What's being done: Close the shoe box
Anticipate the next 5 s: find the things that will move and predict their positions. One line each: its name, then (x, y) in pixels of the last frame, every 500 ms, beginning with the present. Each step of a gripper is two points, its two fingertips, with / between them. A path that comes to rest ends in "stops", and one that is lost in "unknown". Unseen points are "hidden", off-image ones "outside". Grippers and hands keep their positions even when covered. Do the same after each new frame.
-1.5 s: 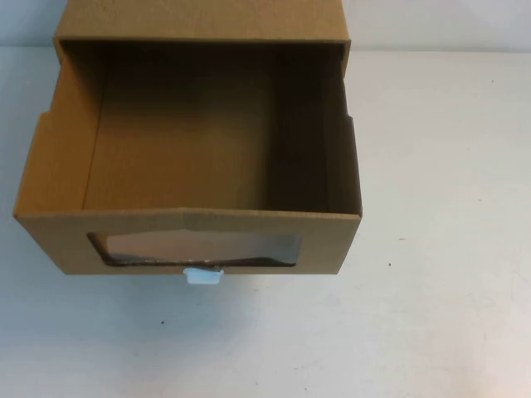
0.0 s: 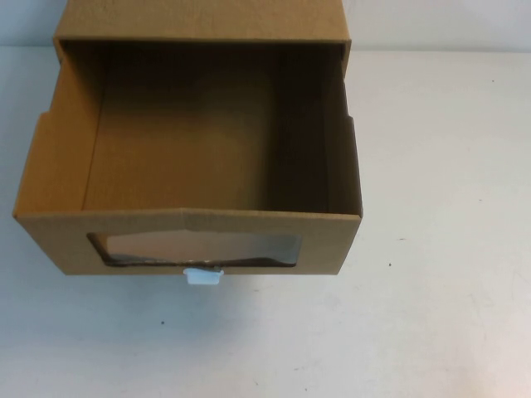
brown cardboard shoe box drawer: (191, 158) (191, 158) (191, 158) (191, 158) (191, 158) (191, 158) (191, 158) (191, 158) (191, 158) (191, 152) (194, 126)
right gripper: outside outside outside outside outside outside outside (465, 291)/(467, 276) (318, 271)/(312, 254) (207, 269)/(198, 251) (193, 185)/(186, 167)

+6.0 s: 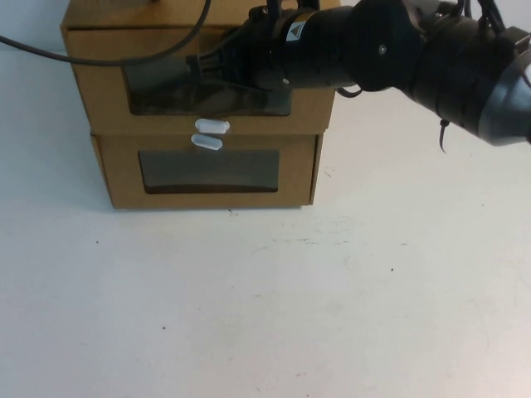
brown cardboard shoe box drawer: (202, 80) (205, 75) (209, 71) stops
right gripper: (193, 75)/(188, 59) (203, 68)/(197, 51) (213, 62)/(207, 43) (365, 108)/(362, 86) (497, 234)/(504, 213) (507, 295)/(519, 277) (496, 321)/(507, 304) (490, 337)/(499, 321) outside outside outside

